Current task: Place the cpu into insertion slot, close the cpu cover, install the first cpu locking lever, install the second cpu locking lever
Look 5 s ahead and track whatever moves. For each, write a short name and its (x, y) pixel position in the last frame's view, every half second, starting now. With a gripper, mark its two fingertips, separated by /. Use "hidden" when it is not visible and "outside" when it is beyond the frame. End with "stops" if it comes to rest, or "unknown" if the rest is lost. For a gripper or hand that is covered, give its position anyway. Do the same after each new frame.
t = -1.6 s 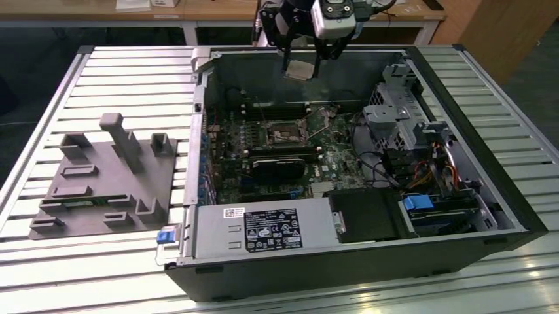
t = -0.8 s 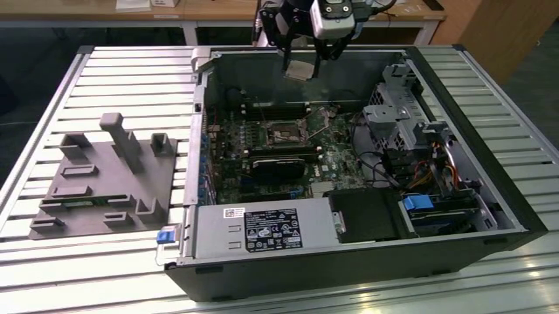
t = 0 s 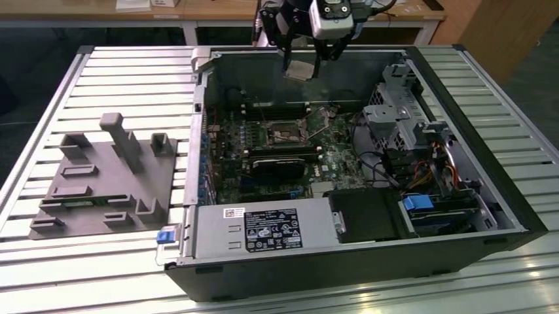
gripper: (312, 83)/(288, 77) (312, 83)/(288, 77) (312, 84)/(288, 77) (312, 85)/(289, 77) (312, 87)/(291, 77) (312, 88)/(292, 78) (312, 90)/(292, 78) (312, 91)/(293, 79) (311, 92)/(293, 80) stops

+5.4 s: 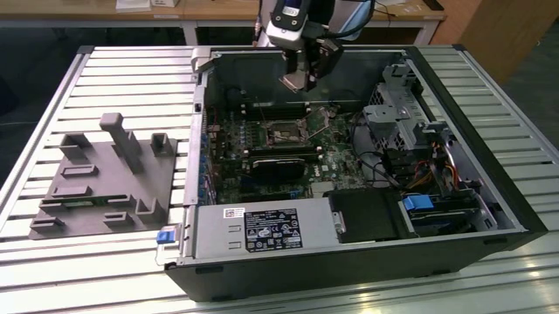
CPU with gray handle: (296, 82) (295, 84) (294, 86) (293, 89) (292, 91) (291, 94) (291, 97) (289, 101) stops
gripper: (307, 96)/(291, 82) (306, 98)/(292, 84) (304, 101)/(292, 86) (303, 103)/(292, 88) (303, 106)/(292, 91) (301, 109)/(292, 93) (300, 113)/(293, 97) (299, 116)/(294, 100) stops

